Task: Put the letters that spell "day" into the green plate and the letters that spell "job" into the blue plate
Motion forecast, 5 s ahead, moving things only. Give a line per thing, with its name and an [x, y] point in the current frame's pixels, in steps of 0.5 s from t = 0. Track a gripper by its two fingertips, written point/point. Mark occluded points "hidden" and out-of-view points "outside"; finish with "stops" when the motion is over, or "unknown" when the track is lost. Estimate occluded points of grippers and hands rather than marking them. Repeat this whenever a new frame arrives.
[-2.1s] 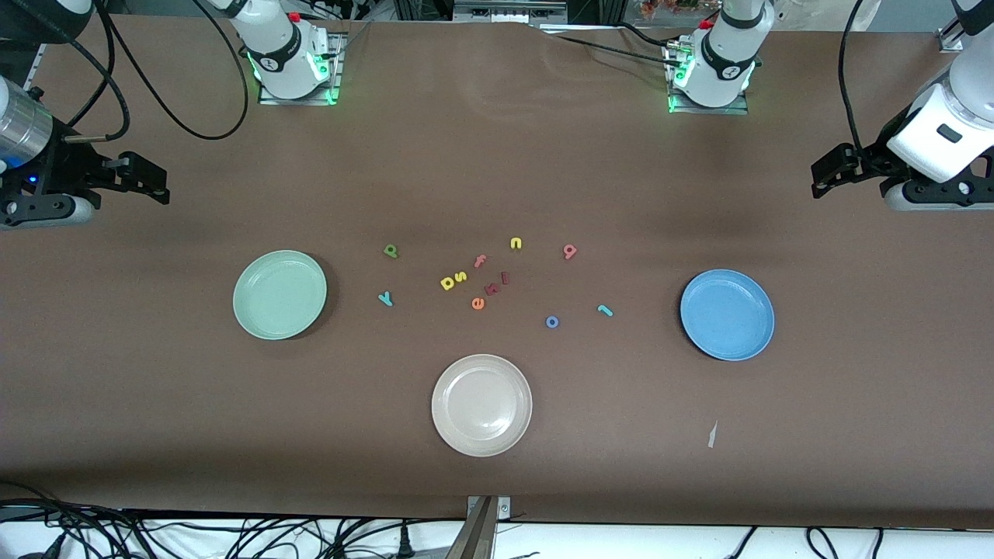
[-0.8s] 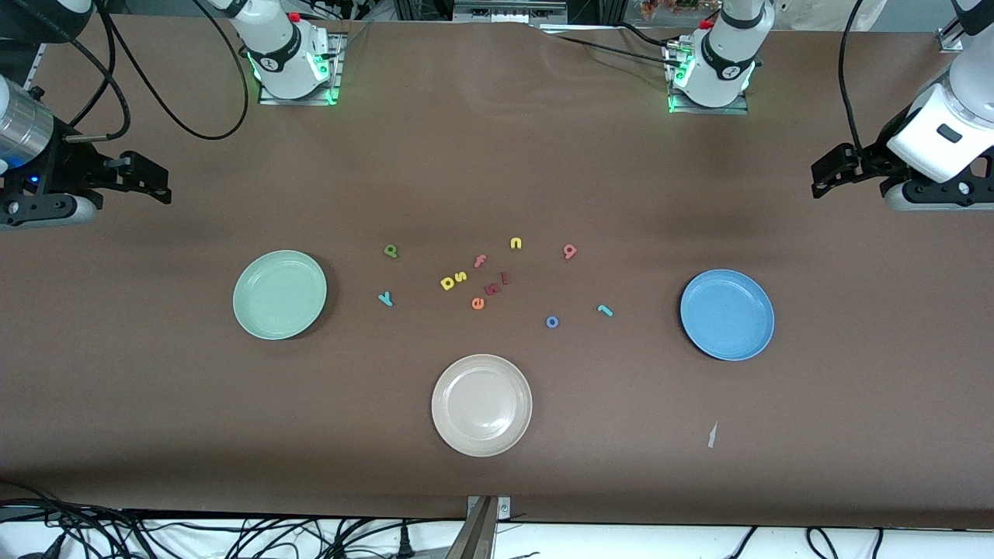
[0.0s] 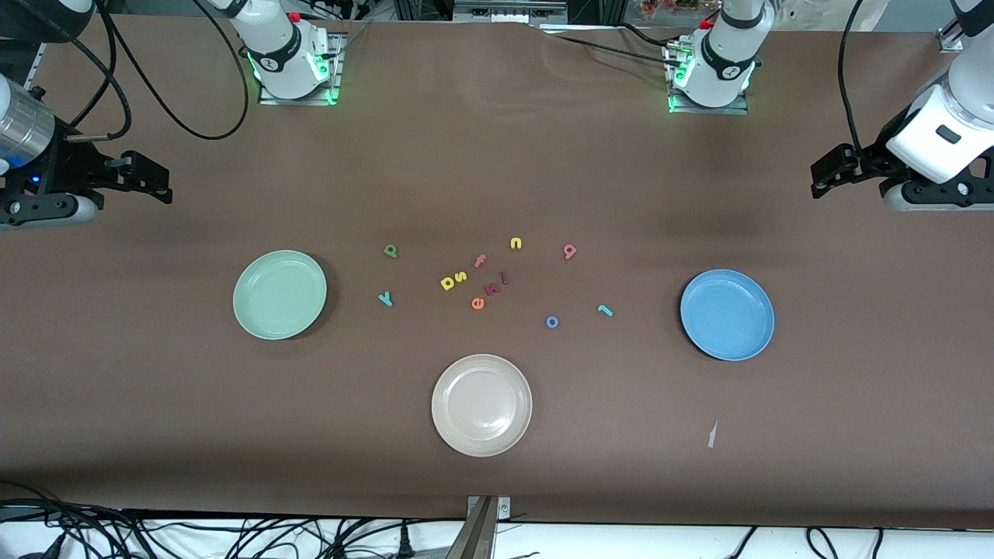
robot's left gripper: [814, 192]/[876, 192] [773, 205]/[831, 209] [706, 221]/[759, 231] [628, 264]/[674, 278] [588, 279]/[628, 293] [585, 297]/[623, 312] [590, 301]/[622, 314] [596, 305]/[615, 314] [600, 308]/[614, 315] [637, 302]/[653, 308] [702, 301]/[718, 308]
robot's right gripper: [107, 203]/[169, 197] [130, 202]/[190, 190] [216, 218]/[272, 210] [298, 258]/[347, 264] [344, 274]/[388, 284] [350, 286]/[392, 289] [348, 289]/[389, 286] [357, 296]/[395, 291] [366, 296]/[400, 290] [372, 297]/[396, 292] [373, 297]/[396, 293]

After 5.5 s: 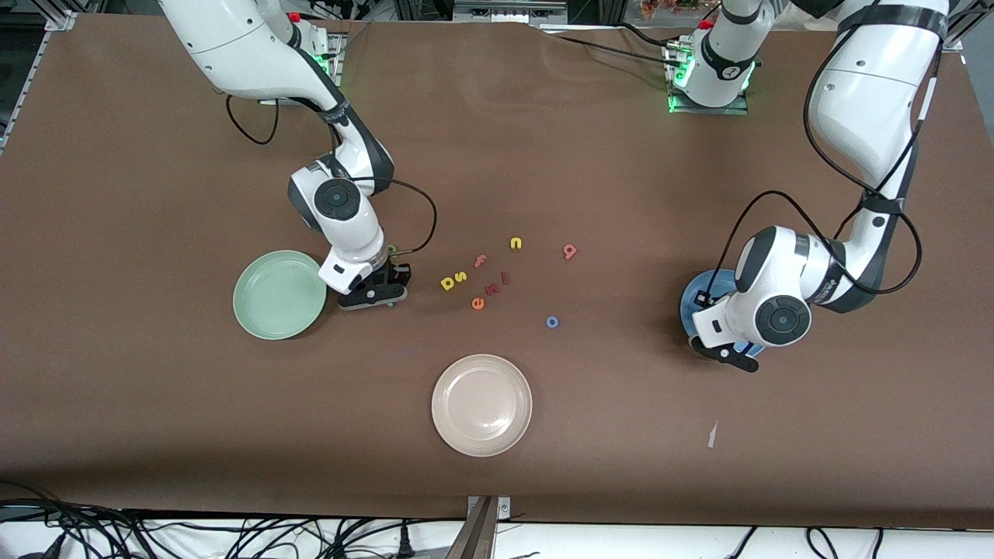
teal letter y: [385, 298] [366, 304] [347, 309] hidden hidden [289, 283] stops
robot's left gripper: [710, 304]/[726, 310] [699, 302]/[725, 313] [661, 297]/[700, 317] [620, 304]/[663, 317] [548, 315]/[589, 312] [532, 319]/[572, 316] [538, 320]/[564, 319] [546, 321]/[558, 321] [563, 320]/[575, 318] [638, 319]/[652, 320] [723, 304]/[736, 307]
robot's right gripper: [377, 297]/[393, 295] [379, 299]/[390, 297] [336, 306]/[348, 303] [273, 278]/[286, 275] [286, 272]/[312, 268] [353, 252]/[379, 252] [375, 249]/[404, 252] [379, 251]/[407, 253] [378, 249]/[406, 252] [381, 251]/[402, 253] [385, 252]/[397, 253]

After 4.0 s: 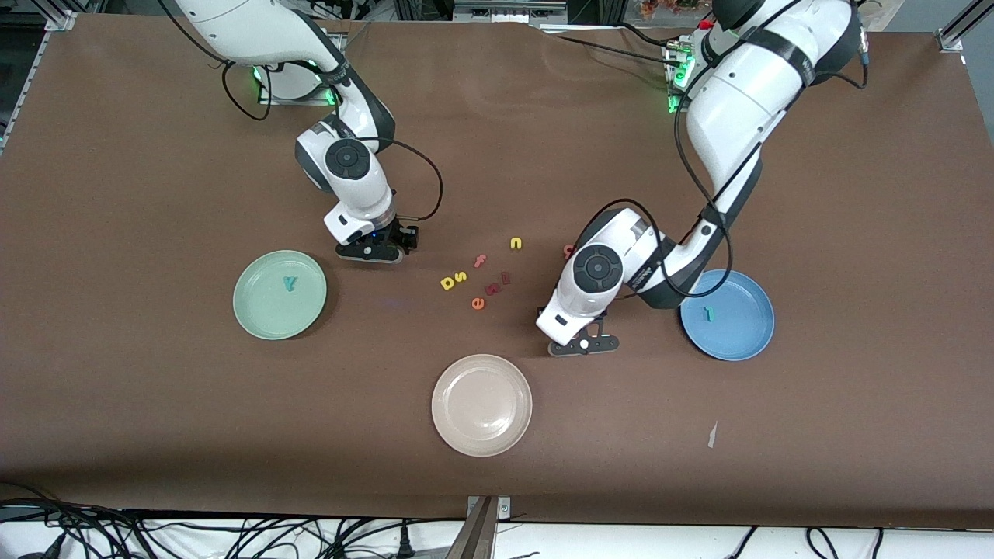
robot's left gripper: [560, 320]/[572, 319] [631, 319]/[644, 320] [718, 306]/[731, 308] [719, 292]/[731, 295] [695, 282]/[735, 294] [639, 255]/[682, 265] [576, 234]/[618, 238] [569, 245]/[608, 251] [555, 243]/[592, 252] [566, 249]/[581, 253] [573, 253]/[585, 256]
robot's right gripper: [378, 249]/[406, 251] [381, 251]/[402, 253] [385, 252]/[397, 253] [358, 257]/[371, 258] [278, 273]/[294, 272] [296, 270]/[325, 269] [383, 274]/[409, 279] [415, 272]/[437, 285] [434, 272]/[454, 285] [437, 276]/[454, 287] [440, 280]/[450, 287]

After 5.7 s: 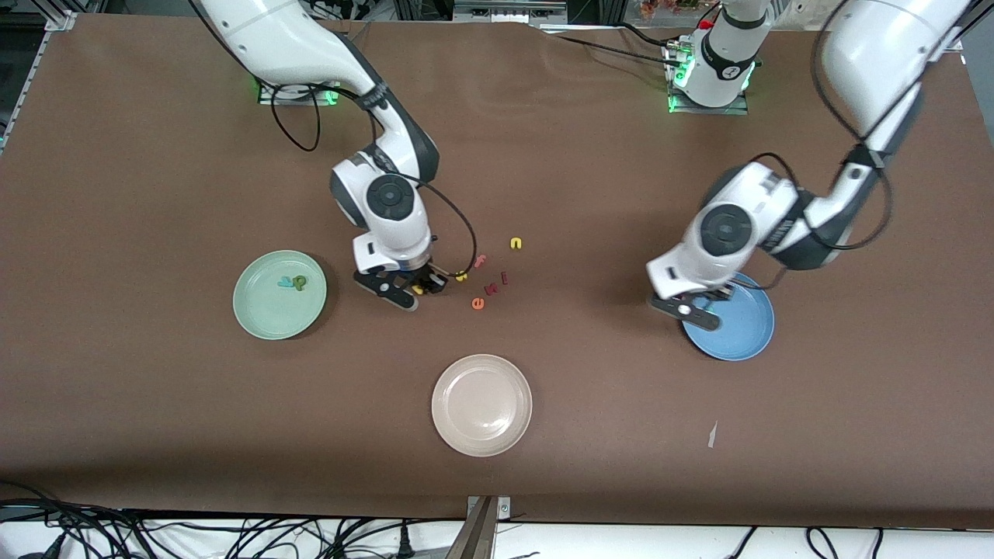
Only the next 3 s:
yellow letter d: [418, 287] [366, 285] [315, 283] [303, 289] stops
robot's left gripper: [685, 288]/[698, 294] [738, 296]/[751, 302] [732, 307]/[752, 316] [740, 301]/[787, 318] [813, 273]/[876, 288] [818, 261]/[877, 274] [801, 223]/[865, 229]
robot's right gripper: [412, 284]/[423, 290] [300, 269]/[314, 272] [255, 249]/[292, 253] [247, 248]/[298, 252] [216, 227]/[272, 226] [136, 196]/[198, 195] [116, 193]/[179, 192]

